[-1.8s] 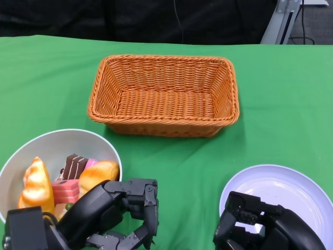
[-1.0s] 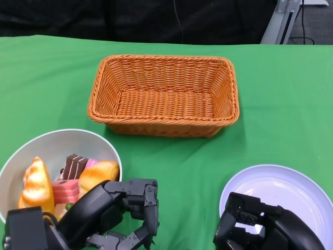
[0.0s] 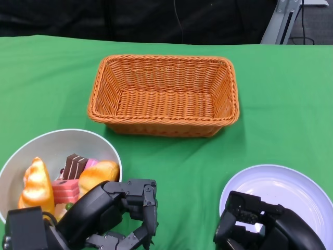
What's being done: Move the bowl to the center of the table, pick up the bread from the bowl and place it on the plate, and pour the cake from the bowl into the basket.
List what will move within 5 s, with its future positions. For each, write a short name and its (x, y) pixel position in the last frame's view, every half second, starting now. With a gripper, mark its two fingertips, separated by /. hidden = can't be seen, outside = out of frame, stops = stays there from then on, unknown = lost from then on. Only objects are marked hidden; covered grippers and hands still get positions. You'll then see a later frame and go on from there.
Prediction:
grey bowl: (59, 186) (59, 186) (59, 186) (59, 186) (59, 186) (59, 186) (59, 186) (59, 186) (86, 189) (113, 191) (140, 195)
striped croissant: (36, 193) (36, 193) (36, 193) (36, 193) (36, 193) (36, 193) (36, 193) (36, 193) (63, 196) (91, 199) (117, 204)
ring-shaped bread: (98, 191) (98, 191) (98, 191) (98, 191) (98, 191) (98, 191) (98, 191) (98, 191) (127, 193) (156, 195) (183, 199)
salmon pink cake slice: (63, 191) (63, 191) (63, 191) (63, 191) (63, 191) (63, 191) (63, 191) (63, 191) (90, 194) (117, 197) (143, 200)
yellow cake slice: (71, 216) (71, 216) (71, 216) (71, 216) (71, 216) (71, 216) (71, 216) (71, 216) (99, 218) (126, 221) (154, 225)
chocolate cake slice: (73, 169) (73, 169) (73, 169) (73, 169) (73, 169) (73, 169) (73, 169) (73, 169) (95, 172) (118, 174) (142, 177)
pink striped cake slice: (89, 175) (89, 175) (89, 175) (89, 175) (89, 175) (89, 175) (89, 175) (89, 175) (113, 178) (137, 181) (161, 184)
left gripper: (147, 229)/(153, 234) (147, 230)/(153, 235) (89, 176)/(94, 157) (31, 123)/(34, 79) (10, 128)/(3, 94) (11, 138)/(3, 117) (23, 149)/(15, 142) (29, 144)/(18, 147) (47, 144)/(40, 153) (66, 144)/(62, 159) (90, 147)/(88, 163)
right gripper: (229, 242)/(219, 249) (229, 243)/(219, 249) (224, 238)/(215, 249) (220, 233)/(212, 249) (219, 233)/(211, 249) (217, 230)/(209, 249) (213, 226)/(207, 249) (212, 224)/(206, 249) (209, 223)/(203, 249) (207, 222)/(200, 249) (204, 219)/(198, 248)

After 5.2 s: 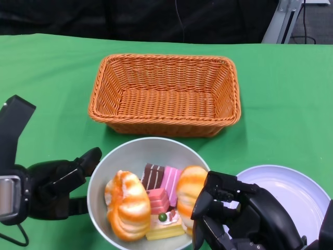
grey bowl: (150, 196) (161, 197) (171, 198) stops
striped croissant: (128, 206) (137, 206) (147, 207) (149, 207) (149, 207) (149, 207) (149, 207) (149, 207) (149, 207) (150, 206) (151, 205)
ring-shaped bread: (195, 201) (204, 202) (214, 203) (216, 203) (216, 203) (216, 203) (216, 203) (216, 203) hidden hidden (210, 202)
salmon pink cake slice: (153, 202) (162, 203) (171, 203) stops
yellow cake slice: (164, 226) (173, 227) (182, 228) (184, 228) (184, 228) (184, 228) (184, 228) (184, 228) (184, 228) hidden hidden
chocolate cake slice: (152, 179) (161, 180) (170, 181) stops
pink striped cake slice: (171, 185) (180, 186) (190, 187) (191, 187) (191, 187) (191, 187) (191, 187) (191, 187) (191, 187) hidden hidden
left gripper: (99, 149)/(99, 164) (100, 151)/(99, 150) (100, 152)/(99, 137) (96, 152)/(99, 139) (89, 151)/(98, 145) (88, 150)/(100, 147) (89, 147)/(102, 144) (89, 147)/(101, 144) (89, 144)/(101, 141) (89, 142)/(101, 139) (84, 139)/(96, 136)
right gripper: (203, 218)/(197, 247) (206, 221)/(198, 249) (208, 223)/(200, 249) (207, 222)/(195, 227) (206, 218)/(189, 199) (198, 209)/(181, 163) (178, 219)/(157, 161) (178, 244)/(144, 190) (171, 243)/(139, 190) (162, 239)/(135, 189) (155, 238)/(127, 195)

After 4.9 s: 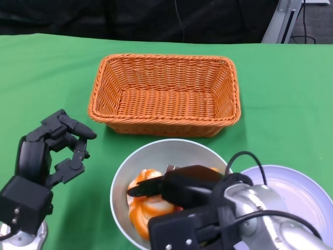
grey bowl: (173, 198) (174, 198) (178, 196) (180, 192) (175, 196) stops
striped croissant: (151, 205) (152, 206) (156, 193) (168, 170) (181, 161) (214, 155) (255, 158) (279, 187) (290, 209) (285, 209) (286, 203)
ring-shaped bread: (211, 202) (208, 202) (208, 198) (209, 195) (203, 202) (201, 205) stops
salmon pink cake slice: (173, 204) hidden hidden hidden (162, 207) stops
left gripper: (84, 139)/(96, 136) (84, 139)/(97, 136) (84, 139)/(97, 137) (84, 140)/(96, 137) (84, 140)/(95, 137) (82, 139)/(92, 136) (78, 138)/(88, 136) (72, 137)/(82, 135) (67, 136)/(78, 133) (65, 135)/(75, 132) (63, 135)/(74, 132)
right gripper: (156, 238)/(127, 192) (150, 238)/(125, 204) (150, 225)/(129, 197) (160, 200)/(142, 171) (169, 189)/(153, 159) (200, 181)/(187, 151) (239, 182)/(232, 154) (263, 207)/(258, 181) (275, 226)/(270, 201) (272, 234)/(264, 200) (274, 242)/(264, 195)

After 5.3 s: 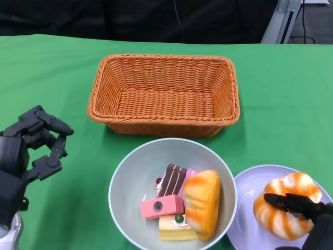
striped croissant: (287, 206) (284, 211) (282, 216) (280, 221) (279, 228) (280, 235) (281, 238) stops
left gripper: (63, 135)/(73, 132) (63, 136)/(73, 133) (63, 136)/(73, 133) (64, 135)/(74, 133) (64, 135)/(74, 132) (64, 135)/(74, 132) (65, 136)/(75, 133) (69, 137)/(79, 135) (76, 139)/(86, 136) (82, 139)/(92, 136) (87, 139)/(97, 136)
right gripper: (274, 249)/(264, 196) (275, 249)/(265, 189) (270, 248)/(265, 185) (268, 242)/(261, 180) (267, 234)/(258, 174) (271, 204)/(263, 146) (253, 202)/(239, 141) (230, 208)/(203, 150) (229, 208)/(190, 162) (223, 213)/(181, 174) (214, 218)/(171, 182)

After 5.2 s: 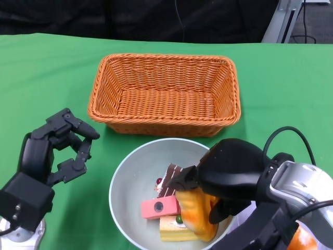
ring-shaped bread: (198, 206) (196, 208) (194, 207) (192, 203) (200, 188) (211, 170) (222, 152) (264, 165) (314, 184) (304, 200) (297, 207)
salmon pink cake slice: (162, 207) (162, 208) (159, 205) (157, 201) (157, 202) (158, 203) stops
left gripper: (89, 140)/(99, 136) (90, 140)/(101, 137) (90, 140)/(101, 137) (90, 141)/(100, 138) (90, 141)/(101, 139) (90, 141)/(101, 139) (90, 142)/(101, 139) (84, 140)/(94, 137) (76, 137)/(86, 134) stops
right gripper: (211, 220)/(166, 185) (204, 223)/(161, 192) (195, 220)/(157, 193) (190, 215)/(156, 188) (197, 199)/(170, 171) (207, 181)/(188, 151) (218, 163)/(206, 132) (264, 166)/(258, 139) (321, 176)/(320, 154) (304, 189)/(304, 169) (293, 197)/(293, 172)

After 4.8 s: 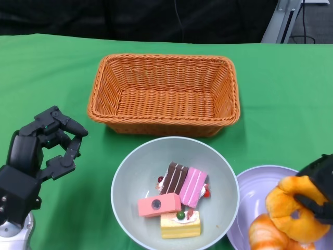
grey bowl: (175, 195) (175, 195) (175, 195) (175, 195) (175, 195) (175, 195) (175, 195) (175, 195) (175, 195) (173, 195) (168, 195)
ring-shaped bread: (298, 209) (295, 203) stops
left gripper: (79, 136)/(88, 133) (79, 136)/(88, 133) (79, 137)/(89, 134) (80, 138)/(89, 136) (85, 157)/(98, 131) (95, 207)/(122, 160) (98, 247)/(137, 227) (107, 249)/(136, 248) (109, 247)/(138, 238) (107, 245)/(137, 233) (112, 247)/(145, 232)
right gripper: (295, 197)/(294, 178) (290, 198)/(290, 162) (285, 173)/(289, 131) (279, 147)/(287, 99) (278, 164)/(267, 149) (285, 179)/(278, 174) (284, 180)/(279, 175) (278, 180)/(273, 177) (275, 181)/(268, 177) (273, 181)/(266, 177) (272, 180)/(265, 177)

